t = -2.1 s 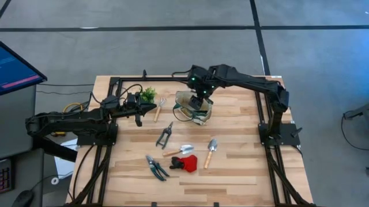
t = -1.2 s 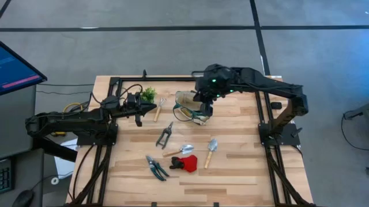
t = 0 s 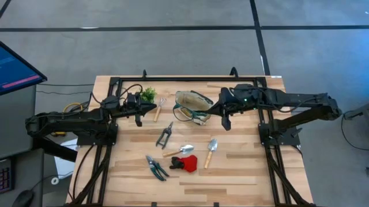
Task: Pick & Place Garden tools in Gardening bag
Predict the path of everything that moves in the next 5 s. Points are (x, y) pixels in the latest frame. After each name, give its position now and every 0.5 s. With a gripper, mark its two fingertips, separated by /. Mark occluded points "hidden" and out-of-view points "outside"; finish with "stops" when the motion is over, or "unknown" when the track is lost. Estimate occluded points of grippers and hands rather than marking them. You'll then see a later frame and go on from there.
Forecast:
robot's left gripper: (157, 105)/(157, 105) (157, 105)/(157, 105) (157, 105)/(157, 105) (157, 105)/(157, 105) (157, 109)/(157, 109) (157, 109)/(157, 109) (157, 107)/(157, 107) (158, 109)/(158, 109) (158, 110)/(158, 110) (170, 122)/(170, 122) (174, 134)/(174, 134)
robot's right gripper: (207, 112)/(207, 112) (207, 119)/(207, 119) (207, 121)/(207, 121) (207, 121)/(207, 121) (205, 120)/(205, 120) (205, 120)/(205, 120) (204, 119)/(204, 119) (204, 116)/(204, 116) (204, 114)/(204, 114) (209, 113)/(209, 113) (220, 113)/(220, 113)

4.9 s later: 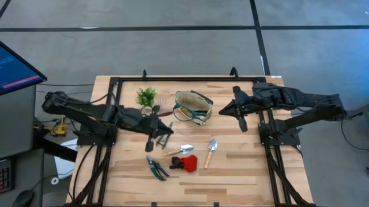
robot's left gripper: (173, 132)/(173, 132) (172, 145)/(172, 145) (162, 160)/(162, 160) (161, 172)/(161, 172) (160, 175)/(158, 179) (156, 170)/(153, 175) (159, 172)/(156, 178) (156, 170)/(153, 176) (160, 175)/(157, 180) (160, 174)/(158, 178) (160, 174)/(159, 176)
robot's right gripper: (219, 113)/(219, 112) (220, 114)/(220, 114) (214, 114)/(214, 114) (209, 121)/(209, 121) stops

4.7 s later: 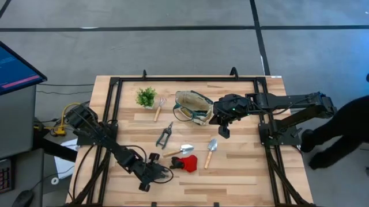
teal-handled pruning shears: (157, 168) (158, 164) (158, 144) (157, 121) (164, 111) (177, 107) (190, 103) (197, 101) (196, 103) (195, 106) (194, 107)
robot's left gripper: (160, 174)/(159, 177) (161, 172)/(160, 174) (162, 147)/(162, 149) (162, 120)/(163, 122) (166, 108)/(166, 110) (184, 93)/(184, 95) (199, 97)/(199, 100) (203, 106)/(203, 108) (202, 105)/(202, 107) (200, 112)/(199, 113) (199, 111)/(198, 113)
robot's right gripper: (209, 123)/(209, 123) (209, 123)/(209, 123) (209, 124)/(209, 124) (210, 123)/(210, 123) (214, 115)/(214, 115) (225, 109)/(225, 109) (238, 104)/(238, 104) (238, 104)/(238, 104) (235, 105)/(235, 105) stops

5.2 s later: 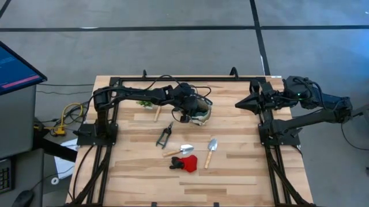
robot's left gripper: (199, 109)/(198, 112) (200, 103)/(199, 108) (193, 87)/(193, 91) (178, 79)/(178, 81) (168, 87)/(168, 87) (154, 96)/(154, 97) (145, 98)/(145, 98) (146, 99)/(146, 100) stops
robot's right gripper: (235, 105)/(235, 105) (235, 105)/(235, 105) (235, 105)/(235, 105) (235, 105)/(235, 105) (235, 105)/(235, 105) (235, 105)/(235, 105) (235, 106)/(235, 106) (235, 106)/(235, 106) (229, 112)/(229, 112) (211, 111)/(211, 111) (201, 115)/(201, 115)

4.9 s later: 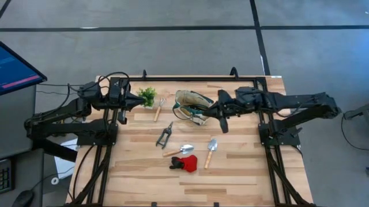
robot's left gripper: (146, 100)/(146, 100) (147, 102)/(147, 102) (147, 102)/(147, 102) (153, 104)/(153, 104) (155, 105)/(155, 105) stops
robot's right gripper: (202, 113)/(202, 113) (198, 121)/(198, 121) (197, 125)/(197, 125) (189, 137)/(189, 137) (182, 151)/(182, 151) (182, 153)/(182, 151) (187, 155)/(187, 146) (189, 164)/(189, 155) (190, 170)/(190, 163) (190, 167)/(190, 165) (190, 164)/(190, 161)

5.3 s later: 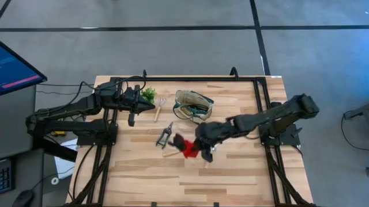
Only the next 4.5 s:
red and black glove: (185, 146) (196, 116) (199, 101) (202, 86) (195, 92) (190, 97) (192, 99) stops
robot's right gripper: (191, 150)/(191, 147) (202, 120)/(203, 118) (205, 102)/(206, 100) (206, 91)/(207, 90) (194, 93)/(195, 92) (196, 103)/(197, 101) (199, 102)/(199, 100) (197, 107)/(197, 105) stops

